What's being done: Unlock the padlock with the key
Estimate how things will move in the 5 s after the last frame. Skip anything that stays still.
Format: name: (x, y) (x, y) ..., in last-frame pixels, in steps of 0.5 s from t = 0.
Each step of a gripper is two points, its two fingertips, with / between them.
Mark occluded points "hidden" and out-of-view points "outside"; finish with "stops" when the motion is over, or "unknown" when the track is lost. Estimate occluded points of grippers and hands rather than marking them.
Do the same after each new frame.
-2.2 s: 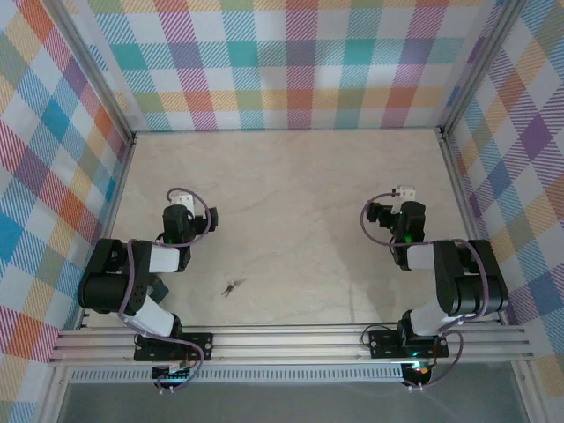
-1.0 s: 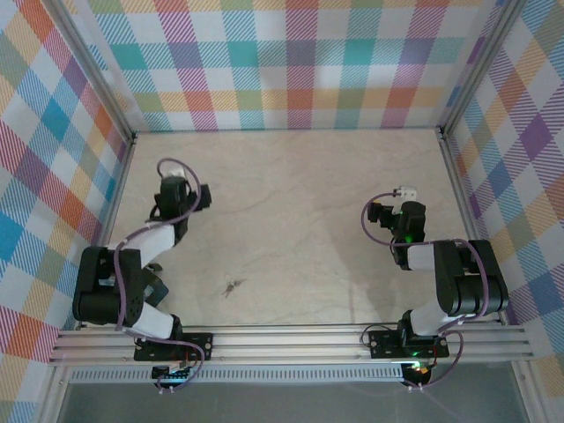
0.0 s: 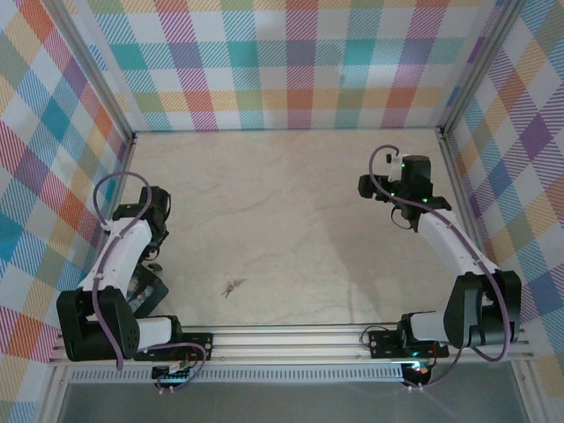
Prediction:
blue Starry Night tin box: (140, 286) (174, 264) (207, 241) (241, 219) (250, 216) (260, 215) (268, 217) stops
small padlock: (154, 267) hidden hidden hidden hidden hidden hidden (281, 242) (281, 242) hidden hidden
robot's left gripper: (124, 267)/(146, 242) (143, 269)/(168, 249) (225, 209)/(252, 199) (207, 210)/(236, 196) (201, 220)/(221, 199) (236, 203)/(256, 183) (266, 186)/(287, 170) (205, 208)/(231, 190) (213, 272)/(226, 266) (230, 279)/(239, 280) (235, 276)/(243, 278)
robot's right gripper: (364, 181)/(391, 182) (358, 191)/(384, 193) (356, 193)/(382, 196) (335, 199)/(358, 198) (270, 196)/(285, 191) (266, 215)/(281, 213) (262, 237)/(279, 233) (289, 236)/(306, 233) (297, 240)/(309, 239) stops

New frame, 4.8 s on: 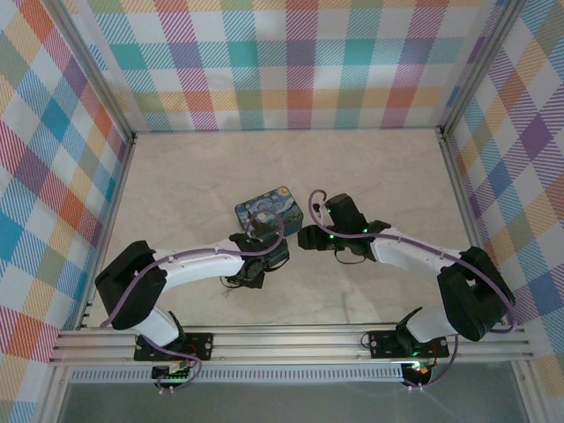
small keys on a ring: (233, 286) (233, 286) (233, 286) (233, 287) (243, 278) (268, 254) (289, 232) (293, 231) stops
robot's left gripper: (238, 275)/(246, 277) (234, 278)/(241, 281) (234, 282)/(240, 285) (236, 282)/(239, 284) (238, 265)/(238, 265) (260, 242)/(261, 242) (285, 229)/(285, 229) (290, 228)/(290, 228) stops
robot's right gripper: (299, 239)/(311, 239) (299, 239)/(311, 239) (299, 240)/(311, 240) (299, 242)/(311, 241) (299, 242)/(311, 241) (283, 242)/(288, 239) (292, 228)/(294, 224) stops

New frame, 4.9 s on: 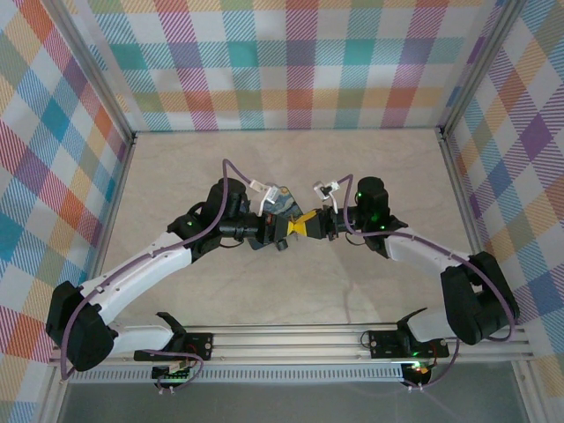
small keys on a ring: (295, 232) (296, 228) (292, 225) (288, 222) (287, 221) (286, 222) (286, 223) (296, 229) (300, 229) (298, 226) (296, 223)
robot's left gripper: (292, 226)/(292, 226) (287, 222)/(293, 224) (280, 218)/(294, 210) (279, 221)/(288, 210) (281, 220)/(284, 216) (280, 219)/(281, 218) (280, 217)/(280, 217) (293, 220)/(293, 220) (291, 217)/(291, 217) (293, 215)/(293, 215) (292, 211)/(292, 211)

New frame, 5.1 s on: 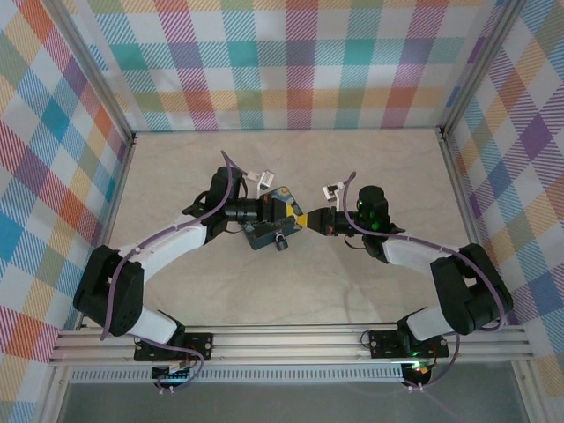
blue Starry Night tin box: (269, 217) (269, 217) (269, 217) (269, 217) (267, 216) (263, 213) (260, 212) (255, 214) (247, 216) stops
small padlock: (281, 242) (281, 242) hidden hidden hidden hidden (265, 226) (264, 228) (256, 229) stops
small keys on a ring: (296, 222) (301, 228) (307, 233) (323, 237) (331, 237) (327, 238) (303, 242) (286, 241) (275, 243) (270, 240) (266, 239)
robot's left gripper: (292, 211)/(292, 211) (279, 210)/(288, 207) (264, 235)/(281, 231) (272, 246)/(294, 243) (272, 245)/(288, 239) (272, 242)/(280, 239) (263, 222)/(269, 217) (262, 229)/(267, 222) (256, 229)/(260, 221) stops
robot's right gripper: (299, 221)/(299, 221) (305, 226)/(305, 226) (310, 233)/(310, 233) (329, 234)/(329, 234) (335, 235)/(335, 235) (331, 239)/(331, 239) (307, 250)/(307, 250) (290, 240)/(290, 240) (276, 241)/(276, 241) (273, 239)/(273, 239) (268, 238)/(268, 238)

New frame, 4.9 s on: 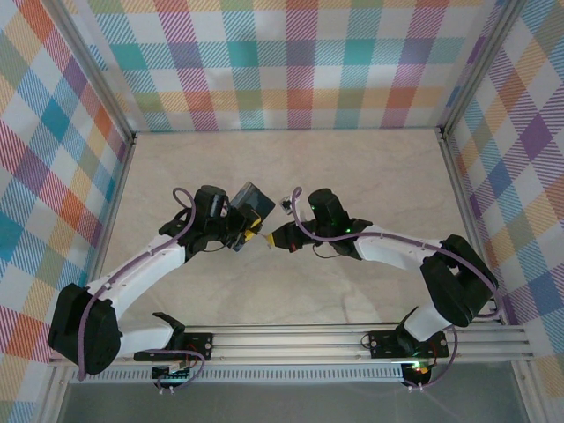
blue Starry Night tin box: (246, 215) (244, 215) (241, 216) (238, 216) (236, 215) (235, 215) (235, 216) (234, 219) (234, 220) (233, 222) (232, 225)
small keys on a ring: (266, 239) (264, 238) (265, 236) (264, 236) (262, 235) (259, 234) (257, 234) (255, 234) (252, 233) (253, 235) (252, 238)
robot's left gripper: (254, 227)/(258, 220) (252, 227)/(256, 220) (249, 228)/(253, 221) (249, 228)/(253, 221) (244, 226)/(248, 218) (244, 226)/(248, 219) (244, 226)/(247, 219) (244, 229)/(247, 221) stops
robot's right gripper: (269, 239)/(269, 239) (268, 237)/(268, 237) (268, 236)/(268, 236) (266, 234)/(266, 234) (266, 235)/(266, 235) (262, 236)/(262, 236) (260, 234)/(260, 234) (256, 234)/(256, 234) (253, 234)/(254, 233) (271, 229)/(276, 225) (265, 246)/(266, 238)

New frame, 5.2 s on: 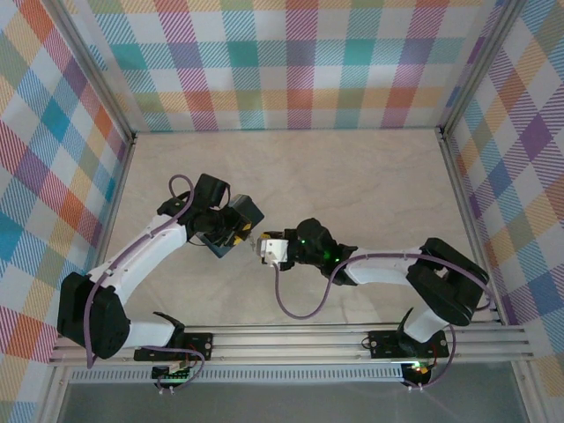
blue Starry Night tin box: (231, 226) (233, 226) (232, 226) (232, 226) (233, 226) (235, 223) (234, 222) (236, 222) (242, 229) (248, 234) (247, 246)
small keys on a ring: (251, 240) (252, 240) (251, 239) (250, 238) (253, 238) (256, 235) (251, 233) (250, 231) (254, 227) (256, 228) hidden
robot's left gripper: (241, 235)/(246, 228) (242, 235)/(247, 227) (243, 235)/(248, 227) (244, 235)/(248, 227) (245, 234)/(249, 226) (246, 232)/(251, 225) (246, 232)/(251, 224) (242, 232)/(250, 220) (220, 229)/(234, 212) (214, 227)/(231, 217) (223, 229)/(239, 220)
robot's right gripper: (259, 248)/(260, 239) (255, 240)/(255, 233) (254, 240)/(254, 235) (255, 237)/(255, 236) (254, 241)/(257, 236) (257, 233)/(264, 227) (247, 234)/(254, 230) (247, 230)/(249, 229) (259, 230)/(261, 229) (263, 231)/(265, 230) (261, 236)/(262, 234)

